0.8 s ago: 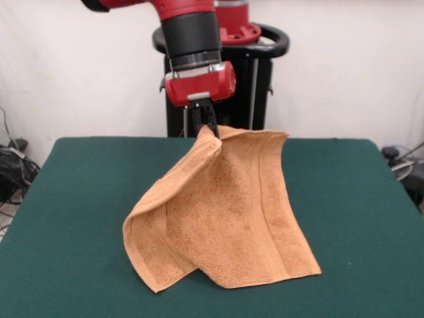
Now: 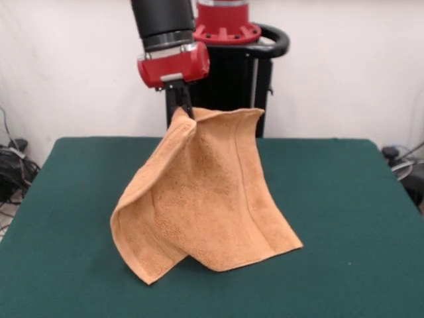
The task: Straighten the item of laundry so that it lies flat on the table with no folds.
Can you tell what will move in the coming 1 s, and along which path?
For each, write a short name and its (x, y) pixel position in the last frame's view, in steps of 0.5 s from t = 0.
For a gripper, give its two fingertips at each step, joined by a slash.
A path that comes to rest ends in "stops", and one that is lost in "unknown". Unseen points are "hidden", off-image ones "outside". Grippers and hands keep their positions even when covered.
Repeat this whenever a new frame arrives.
orange towel: (200, 199) (188, 189) (186, 185)
gripper: (188, 123)/(188, 123) (183, 105)/(183, 105) (185, 99)/(185, 99)

